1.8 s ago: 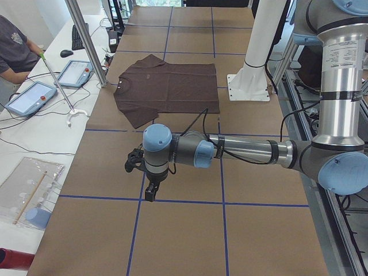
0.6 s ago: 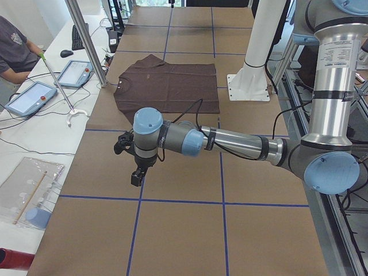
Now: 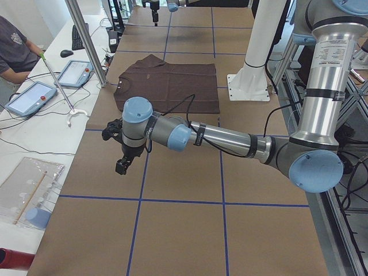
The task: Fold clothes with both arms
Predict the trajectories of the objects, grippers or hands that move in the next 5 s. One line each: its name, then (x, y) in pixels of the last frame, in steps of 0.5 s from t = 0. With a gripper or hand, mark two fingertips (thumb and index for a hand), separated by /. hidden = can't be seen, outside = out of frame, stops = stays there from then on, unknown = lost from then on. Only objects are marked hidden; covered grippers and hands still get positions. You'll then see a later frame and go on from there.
robot's left gripper: (122, 172)/(136, 156) (120, 171)/(134, 156) (123, 168)/(136, 152) (123, 168)/(137, 152) (123, 168)/(137, 152) (123, 168)/(137, 152) (123, 168)/(137, 152) (123, 168)/(137, 152) (126, 168)/(139, 151) (126, 167)/(139, 151) (125, 161)/(137, 145)
robot's right gripper: (153, 32)/(152, 28) (149, 51)/(149, 45) (150, 57)/(150, 51) (151, 57)/(151, 51) (151, 58)/(152, 53) (152, 57)/(152, 56) (150, 56)/(150, 56) (147, 59)/(147, 59) (146, 72)/(146, 71) (146, 75)/(146, 74) (147, 74)/(147, 69)

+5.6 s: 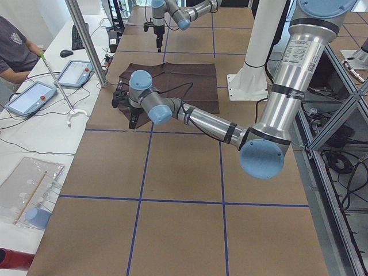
robot's left gripper: (132, 128)/(137, 113) (131, 120)/(132, 107) (130, 125)/(130, 112) (132, 129)/(133, 117) (134, 131)/(135, 119) (135, 131)/(135, 121) (134, 128)/(135, 122) (135, 120)/(135, 120) (139, 105)/(139, 104) (143, 91)/(143, 90) (145, 89)/(145, 89)
robot's right gripper: (160, 53)/(161, 48) (168, 44)/(170, 39) (170, 43)/(171, 38) (170, 43)/(172, 38) (170, 43)/(172, 38) (170, 43)/(172, 38) (170, 43)/(172, 38) (170, 43)/(172, 37) (170, 42)/(173, 37) (172, 41)/(174, 36) (173, 40)/(175, 35)

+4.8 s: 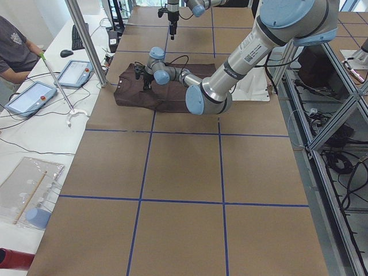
robot's left gripper: (145, 90)/(145, 90) (146, 88)/(145, 84) (153, 87)/(151, 76) (164, 88)/(164, 76) (173, 88)/(175, 77) (174, 88)/(176, 77) (174, 86)/(176, 75) stops
robot's right gripper: (173, 40)/(175, 35) (173, 40)/(175, 35) (176, 41)/(178, 36) (188, 50)/(190, 46) (204, 63)/(206, 58) (209, 66)/(211, 60) (210, 67)/(212, 61) (211, 68)/(213, 61) (212, 68)/(213, 63) stops

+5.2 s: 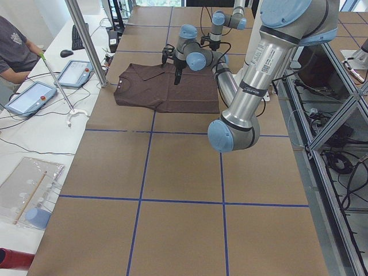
robot's left gripper: (177, 85)/(178, 74) (194, 90)/(192, 79) (215, 101)/(210, 91) (215, 110)/(210, 100) (215, 112)/(210, 103) (216, 113)/(211, 104) (218, 115)/(213, 106) (218, 115)/(214, 107) (217, 113)/(216, 110) (217, 107)/(217, 106) (219, 99)/(219, 98)
robot's right gripper: (211, 64)/(211, 64) (210, 62)/(210, 62) (208, 61)/(208, 60) (207, 60)/(207, 60) (206, 60)/(206, 60) (206, 60)/(206, 60) (206, 59)/(206, 59) (206, 59)/(206, 59) (206, 59)/(206, 59) (205, 58)/(205, 58) (210, 54)/(210, 54)

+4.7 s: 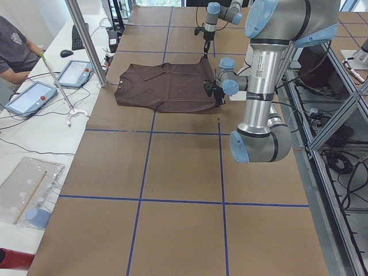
brown T-shirt: (167, 86) (170, 85) (173, 84) (176, 84) (176, 84) (171, 84) (166, 85) (164, 85) stops
hand on the left: outside (13, 39)/(14, 34) (8, 38)/(10, 33) (3, 36)/(4, 30) (0, 36)/(1, 29) stops
robot's left gripper: (217, 104)/(217, 104) (222, 96)/(221, 95) (234, 86)/(234, 86) (229, 82)/(228, 82) (203, 79)/(203, 79) (174, 85)/(174, 85) (159, 99)/(159, 99) (152, 95)/(152, 95) (148, 96)/(148, 96) (148, 96)/(146, 90) (150, 92)/(147, 81)
robot's right gripper: (205, 57)/(205, 57) (214, 52)/(214, 52) (226, 46)/(226, 46) (216, 44)/(216, 44) (194, 42)/(194, 42) (172, 44)/(172, 44) (158, 48)/(158, 48) (153, 52)/(153, 52) (153, 53)/(153, 53) (152, 54)/(155, 52) (165, 59)/(169, 55)

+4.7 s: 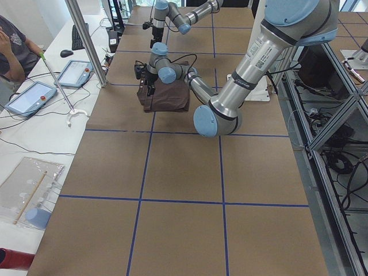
brown T-shirt: (164, 87) (164, 87) (164, 87) (164, 87) (164, 87) (175, 84) (186, 80) (197, 77) stops
hand on the left: (0, 37)/(1, 30) (0, 36)/(1, 29) (0, 35)/(2, 28) (16, 38)/(19, 35) (31, 41)/(36, 42) outside outside outside outside outside outside
robot's left gripper: (148, 96)/(146, 86) (151, 90)/(148, 79) (152, 89)/(149, 77) (153, 89)/(149, 77) (153, 87)/(149, 76) (153, 87)/(150, 75) (154, 84)/(150, 72) (159, 82)/(157, 70) (177, 88)/(173, 77) (194, 95)/(187, 86) (200, 101)/(194, 93)
robot's right gripper: (153, 55)/(158, 52) (171, 60)/(174, 56) (179, 63)/(182, 58) (183, 65)/(185, 60) (186, 65)/(187, 62) (189, 63)/(189, 63) (208, 61)/(208, 61) (235, 58)/(235, 58) (226, 58)/(223, 55) (206, 52)/(205, 50) (201, 52)/(200, 50)

